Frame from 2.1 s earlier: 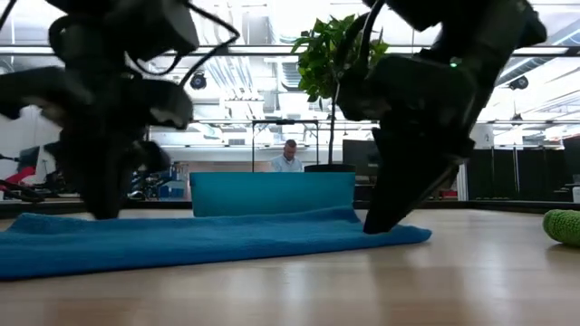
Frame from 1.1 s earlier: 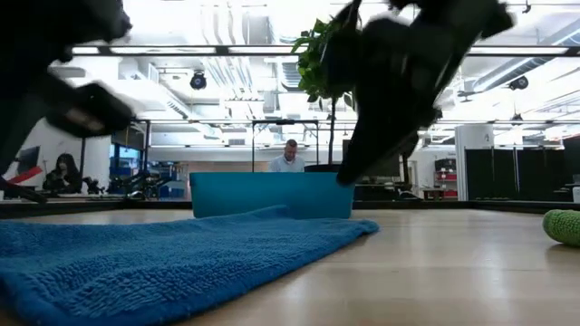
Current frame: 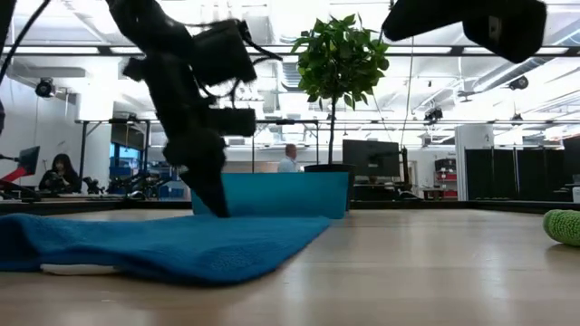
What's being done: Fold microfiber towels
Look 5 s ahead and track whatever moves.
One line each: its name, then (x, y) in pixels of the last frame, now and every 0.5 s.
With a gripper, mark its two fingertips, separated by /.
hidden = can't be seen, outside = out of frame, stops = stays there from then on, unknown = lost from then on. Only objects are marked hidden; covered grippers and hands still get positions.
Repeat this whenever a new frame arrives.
blue microfiber towel: (163, 244) (163, 244) (170, 245) (173, 246) (170, 247) (168, 248) (192, 248) (216, 249) (236, 243) (247, 227) (254, 218)
robot's left gripper: (224, 214)/(224, 214) (127, 210)/(127, 210) (82, 251)/(82, 251) outside (3, 155)/outside (63, 278)/outside (57, 270)/(53, 272) (51, 233)/(51, 233) (126, 196)/(126, 196) (165, 147)/(165, 147) (164, 158)/(164, 158)
robot's right gripper: (383, 37)/(384, 37) (342, 81)/(342, 81) (355, 73)/(355, 74) (414, 71)/(414, 71) (427, 97)/(427, 97) (439, 95)/(439, 95) (423, 84)/(423, 84) (412, 49)/(407, 59) (422, 44)/(389, 70) (443, 108)/(378, 128) (375, 220)/(316, 190)

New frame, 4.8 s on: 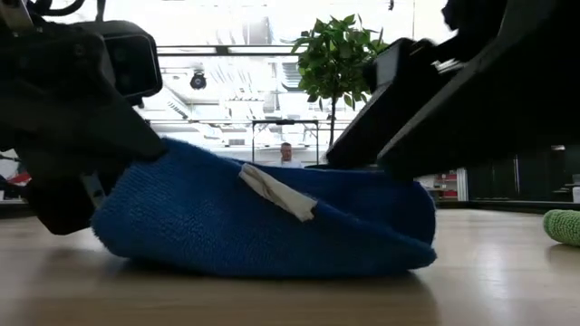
blue microfiber towel: (254, 217) (254, 219) (253, 220) (252, 197) (254, 140) (208, 163) (228, 199) (232, 205) (235, 211) (234, 216) (232, 222)
robot's left gripper: (165, 153)/(165, 153) (165, 162)/(165, 162) (165, 162)/(165, 162) (168, 155)/(168, 155) outside (93, 56)/(93, 56) (136, 133)/(136, 133) (161, 161)/(161, 161) (167, 166)/(167, 166) (178, 172)/(178, 171) (143, 181)/(122, 176)
robot's right gripper: (385, 166)/(333, 163) (406, 275)/(354, 222) (426, 269)/(388, 237) (389, 231)/(389, 230) (434, 124)/(434, 124) (325, 131)/(325, 131) (308, 161)/(307, 161) (299, 171)/(298, 171) (301, 198)/(301, 198) (291, 183)/(291, 184) (289, 143)/(284, 151)

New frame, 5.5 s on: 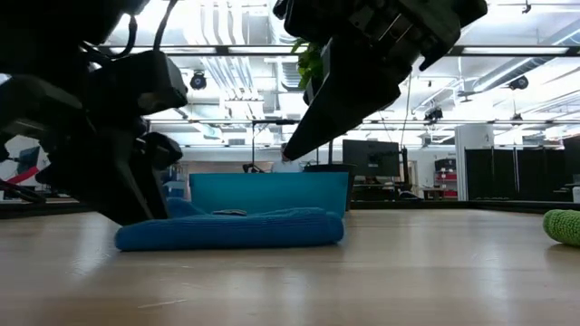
blue microfiber towel: (229, 227) (230, 227) (231, 226) (219, 227) (205, 226) (193, 223) (201, 197) (223, 155) (245, 113) (253, 116) (252, 139)
robot's left gripper: (162, 232)/(149, 235) (180, 164)/(171, 158) (184, 170)/(179, 165) (190, 157)/(186, 149) (188, 135)/(176, 128) (174, 188)/(141, 187) (141, 240)/(109, 251) (147, 151)/(146, 151) (193, 70)/(193, 70) (216, 84)/(216, 84) (224, 106)/(224, 106)
robot's right gripper: (292, 148)/(288, 153) (276, 130)/(273, 141) (309, 227)/(286, 190) (296, 243)/(285, 209) (259, 234)/(259, 233) (246, 224)/(246, 224) (237, 195)/(237, 195) (261, 143)/(261, 143) (288, 57)/(288, 57) (284, 72)/(284, 72) (287, 94)/(287, 94)

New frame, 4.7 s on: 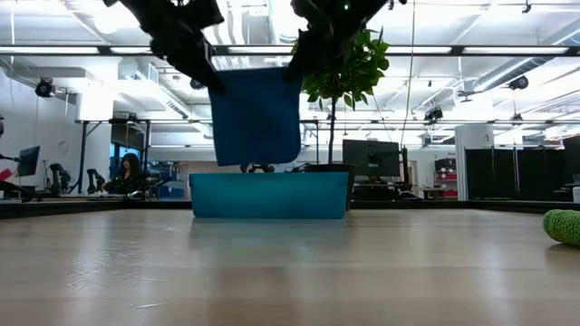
blue microfiber towel: (256, 117) (250, 150) (250, 172) (253, 183) (255, 190) (256, 194) (256, 195) hidden hidden hidden hidden
robot's left gripper: (221, 94)/(221, 94) (218, 121)/(218, 121) (215, 149)/(215, 149) (224, 169)/(224, 169) (224, 171)/(224, 171) (228, 156)/(230, 160) (210, 143)/(212, 143) (206, 147)/(206, 147) (201, 158)/(201, 158) stops
robot's right gripper: (287, 80)/(287, 80) (282, 111)/(282, 111) (279, 140)/(280, 140) (285, 160)/(285, 160) (280, 160)/(281, 161) (284, 149)/(291, 150) (263, 162)/(264, 163) (277, 200)/(277, 200) (264, 187)/(264, 187) (262, 188)/(262, 188) (245, 197)/(245, 197)

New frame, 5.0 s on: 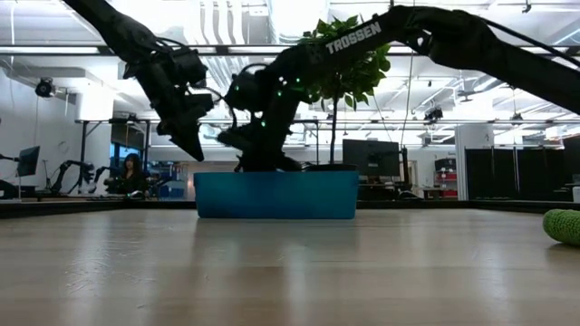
teal plastic bin: (276, 195) (276, 195) (276, 195) (275, 195) (266, 195) stops
robot's left gripper: (200, 159)/(200, 159) (199, 156)/(200, 156) (217, 161)/(217, 161) (232, 187)/(232, 187) (225, 173)/(225, 173) (215, 188)/(215, 188) (211, 190)/(211, 190) (238, 101)/(238, 101) (231, 48)/(231, 48) (220, 6)/(220, 6) (225, 39)/(225, 39)
robot's right gripper: (243, 196)/(243, 196) (235, 192)/(235, 192) (271, 91)/(271, 91) (322, 26)/(322, 26) (322, 20)/(322, 20) (322, 16)/(322, 16) outside outside outside outside outside

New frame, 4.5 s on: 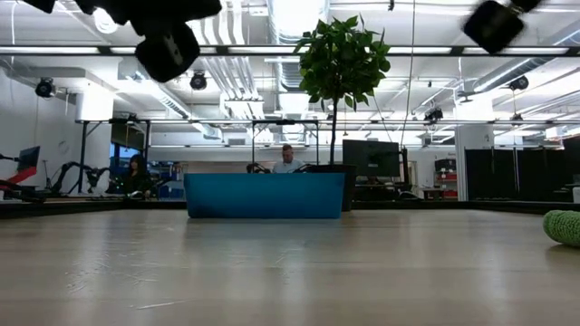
green microfiber towel: (564, 227) (564, 227) (564, 227) (564, 227) (564, 227) (563, 228) (562, 228) (559, 228) (508, 146) (487, 135) (486, 136)
orange microfiber towel: hidden hidden hidden hidden hidden hidden hidden hidden (551, 227) (531, 222) (531, 222)
robot's left gripper: (220, 6)/(220, 6) (225, 39)/(225, 39) (218, 56)/(218, 56) (207, 67)/(207, 67) (209, 70)/(209, 70) (217, 73)/(217, 73) (217, 74)/(217, 74) (220, 66)/(220, 66) (275, 30)/(275, 29) (366, 89)/(371, 62) (346, 130)/(362, 106)
robot's right gripper: outside outside outside outside outside outside outside outside (503, 32)/(503, 32) (471, 56)/(471, 56) (462, 59)/(462, 59)

